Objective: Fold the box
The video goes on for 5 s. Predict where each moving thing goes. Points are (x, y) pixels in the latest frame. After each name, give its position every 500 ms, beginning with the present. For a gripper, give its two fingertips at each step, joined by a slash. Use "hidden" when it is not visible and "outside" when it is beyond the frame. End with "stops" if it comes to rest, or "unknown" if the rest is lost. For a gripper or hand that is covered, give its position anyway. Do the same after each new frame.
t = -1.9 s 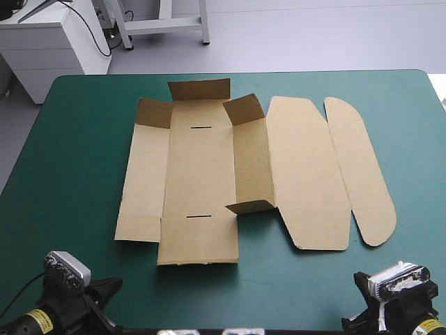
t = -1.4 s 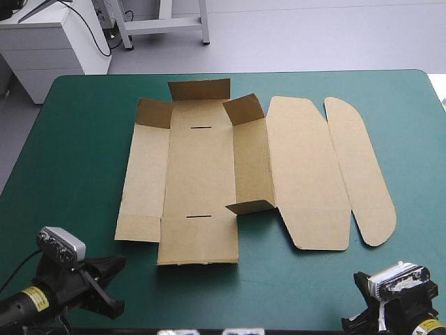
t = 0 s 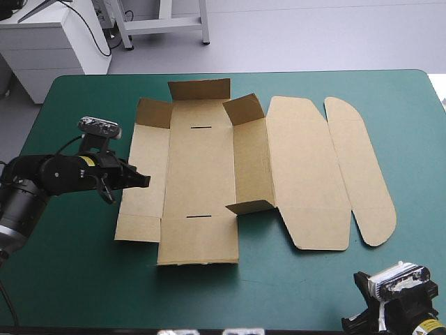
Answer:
brown cardboard box: (252, 173) (252, 173) (252, 173) (252, 173) (252, 173) (252, 173) (254, 172) (258, 173) (269, 171) (286, 171) (273, 190)
left gripper: (135, 168)/(136, 172) (91, 174)/(90, 179) (77, 177)/(75, 182) (106, 184)/(101, 190) (135, 192)/(127, 198) (150, 192)/(138, 198) (154, 192)/(148, 196) (156, 186)/(153, 189) (165, 165)/(162, 168) (181, 133)/(177, 135) (186, 133)/(183, 136)

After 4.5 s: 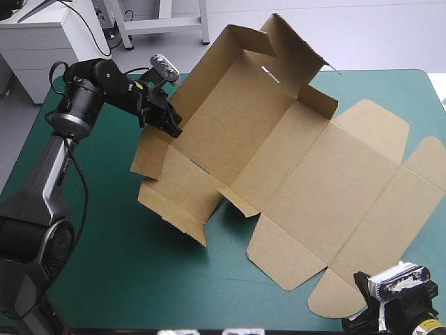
brown cardboard box: (286, 170) (274, 190) (261, 209) (249, 228) (244, 235) (240, 234) stops
left gripper: (180, 133)/(177, 135) (186, 133)/(183, 136) (192, 133)/(189, 136) (198, 133)/(195, 136) (197, 144)/(195, 147) (206, 141)/(203, 145) stops
right gripper: (355, 276)/(359, 273) (355, 276)/(359, 273) (355, 276)/(359, 273) (355, 276)/(359, 273) (355, 276)/(359, 273) (355, 275)/(359, 272) (356, 257)/(360, 253) (357, 189)/(359, 184) (348, 126)/(349, 122) (333, 126)/(334, 121) (330, 141)/(331, 137)

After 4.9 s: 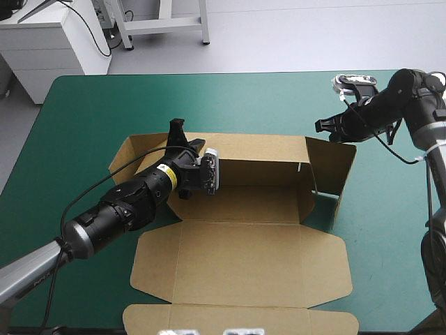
right gripper: (330, 140)/(331, 135) (331, 147)/(332, 143) (316, 162)/(317, 158) (318, 179)/(319, 175) (313, 190)/(315, 185) (315, 189)/(318, 185) (304, 195)/(307, 191) (289, 199)/(291, 194) (285, 200)/(287, 196) (292, 199)/(295, 195) (295, 191)/(299, 187)

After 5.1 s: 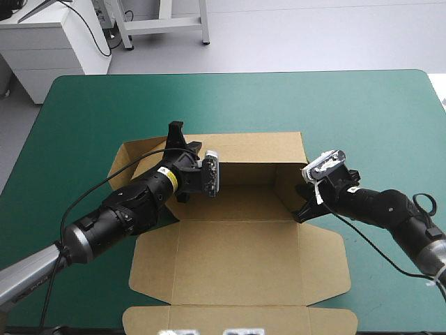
brown cardboard box: (234, 234) (232, 234) (233, 237) (235, 239) (236, 241) (236, 241) (236, 241) (236, 241) (238, 238) (246, 232) (251, 234)
left gripper: (201, 143)/(199, 148) (201, 143)/(199, 156) (203, 155)/(202, 168) (204, 167)/(205, 181) (206, 177)/(208, 192) (193, 178)/(197, 193) (154, 164)/(159, 177) (111, 144)/(109, 150) (95, 142)/(94, 148) stops
right gripper: (295, 189)/(299, 186) (295, 188)/(298, 184) (294, 187)/(297, 184) (293, 187)/(297, 184) (293, 187)/(296, 184) (293, 187)/(297, 184) (294, 187)/(297, 184) (294, 186)/(298, 183) (299, 182)/(302, 179) (311, 179)/(315, 177) (311, 179)/(315, 176)

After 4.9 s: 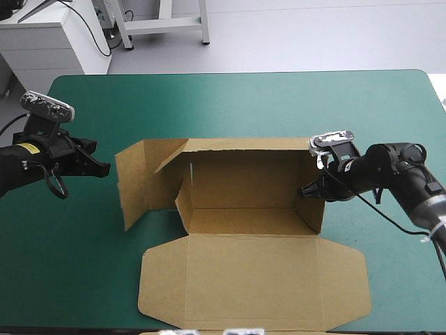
brown cardboard box: (247, 234) (259, 234) (259, 231) (258, 230) (255, 230) (255, 230) (255, 230) (256, 230) (263, 233) (271, 229) (282, 210)
right gripper: (313, 184)/(317, 181) (305, 167)/(310, 165) (300, 164)/(306, 162) (295, 165)/(306, 163) (293, 167)/(311, 163) (293, 168)/(311, 164) (292, 175)/(311, 170) (299, 176)/(310, 173) (303, 175)/(308, 173) (310, 164)/(314, 162) (333, 144)/(338, 142)

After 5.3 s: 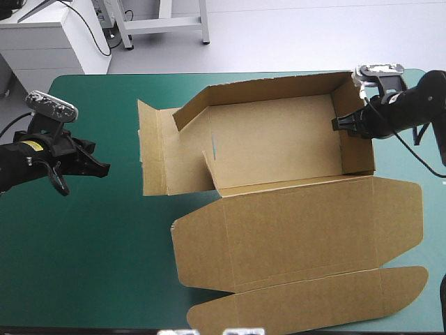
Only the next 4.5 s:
brown cardboard box: (287, 198) (283, 197) (282, 196) (284, 196) (282, 194) (284, 192) (281, 189) (272, 186) (264, 181) (253, 177)
left gripper: (95, 144)/(93, 149) (119, 148)/(118, 153) (143, 151)/(142, 156) (163, 148)/(162, 153) (172, 140)/(172, 144) (182, 131)/(182, 135) (196, 131)/(196, 137) (201, 128)/(202, 137) (196, 124)/(195, 131) (190, 118)/(184, 121)
right gripper: (349, 133)/(355, 131) (348, 132)/(354, 130) (348, 131)/(353, 129) (347, 131)/(353, 129) (344, 130)/(350, 128) (345, 128)/(351, 126) (340, 125)/(346, 123) (331, 122)/(336, 120) (325, 120)/(330, 118) (317, 119)/(323, 118)

